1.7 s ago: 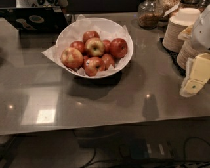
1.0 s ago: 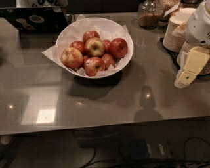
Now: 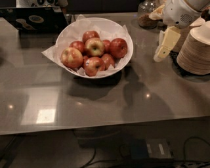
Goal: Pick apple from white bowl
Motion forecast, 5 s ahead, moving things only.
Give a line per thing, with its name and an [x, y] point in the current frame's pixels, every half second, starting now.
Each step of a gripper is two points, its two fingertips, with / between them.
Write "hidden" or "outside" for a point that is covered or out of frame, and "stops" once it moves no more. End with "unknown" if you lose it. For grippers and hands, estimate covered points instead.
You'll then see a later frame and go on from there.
robot gripper: [157, 60]/[150, 16] [143, 59]/[136, 14] [128, 54]/[123, 20] [116, 48]/[113, 28] [109, 45]/[106, 32] [110, 57]/[104, 25] [108, 58]/[102, 22] [103, 55]/[99, 23] [101, 53]/[97, 21] [98, 51]/[95, 27] [95, 51]/[91, 29]

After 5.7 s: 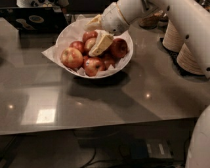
robot gripper: [91, 54]/[85, 29] [90, 55]/[85, 32] [90, 55]/[85, 32] [92, 56]/[87, 30] [96, 56]/[91, 28] [100, 55]/[96, 27] [98, 49]/[95, 29] [96, 50]/[92, 27] [94, 52]/[89, 26] [93, 53]/[88, 29] [94, 53]/[89, 31]

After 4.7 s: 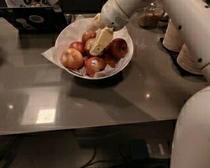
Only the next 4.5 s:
robot gripper: [92, 53]/[88, 30] [95, 53]/[91, 31] [99, 52]/[95, 29] [98, 53]/[94, 31] [97, 53]/[93, 33] [95, 54]/[91, 35] [92, 55]/[88, 38] [92, 56]/[88, 39] [92, 56]/[88, 39] [95, 53]/[91, 37]

